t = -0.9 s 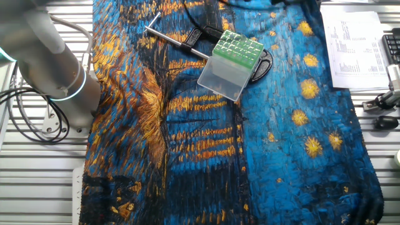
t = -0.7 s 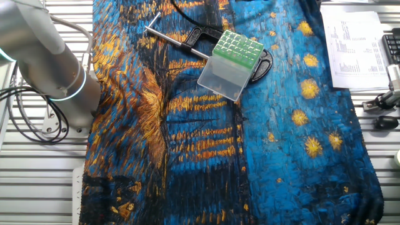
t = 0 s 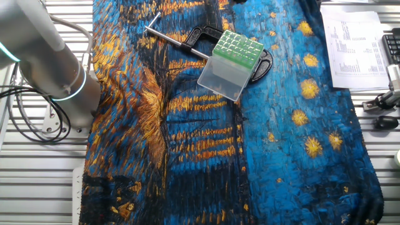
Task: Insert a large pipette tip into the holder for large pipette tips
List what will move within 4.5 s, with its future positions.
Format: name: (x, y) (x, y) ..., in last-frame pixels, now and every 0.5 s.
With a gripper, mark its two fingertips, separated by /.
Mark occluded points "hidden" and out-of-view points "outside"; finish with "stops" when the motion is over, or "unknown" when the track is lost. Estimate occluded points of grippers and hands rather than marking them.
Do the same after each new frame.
clear large pipette tip: hidden hidden hidden hidden hidden hidden (242, 19) (242, 23) (243, 25) (245, 32)
black robot gripper: (237, 2)/(242, 2) (235, 1)/(240, 2) (238, 2)/(242, 3) (241, 1)/(246, 2) outside outside (241, 14)/(246, 16) (241, 19)/(247, 21) (241, 21)/(247, 23) (243, 28)/(248, 30)

